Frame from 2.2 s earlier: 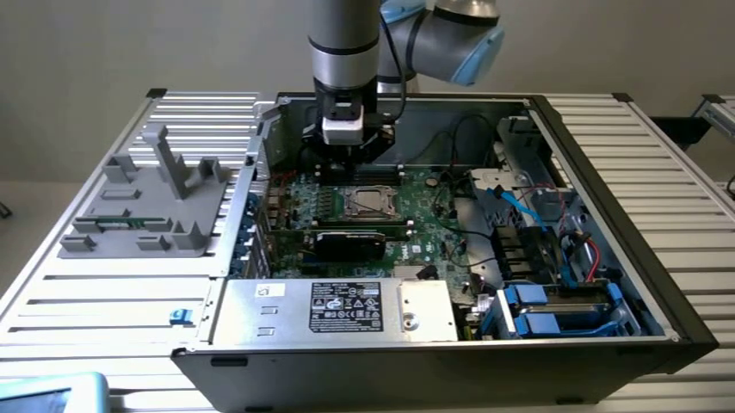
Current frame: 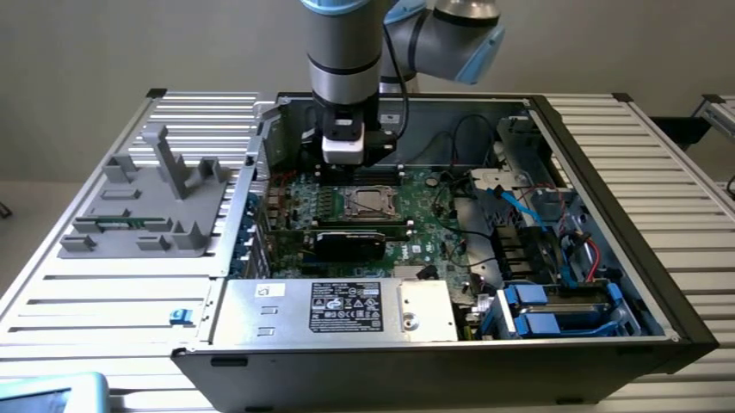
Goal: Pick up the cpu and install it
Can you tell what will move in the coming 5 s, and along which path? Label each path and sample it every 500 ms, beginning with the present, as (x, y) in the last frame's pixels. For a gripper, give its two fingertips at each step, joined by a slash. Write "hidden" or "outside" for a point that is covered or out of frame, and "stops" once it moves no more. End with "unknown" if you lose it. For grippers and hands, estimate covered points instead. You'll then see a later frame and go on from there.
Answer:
gripper: (350, 178)/(351, 178) (350, 177)/(351, 177) (350, 177)/(351, 177) (350, 178)/(351, 178) (350, 181)/(351, 181) (349, 185)/(350, 185) (349, 188)/(350, 188) (349, 191)/(349, 191) stops

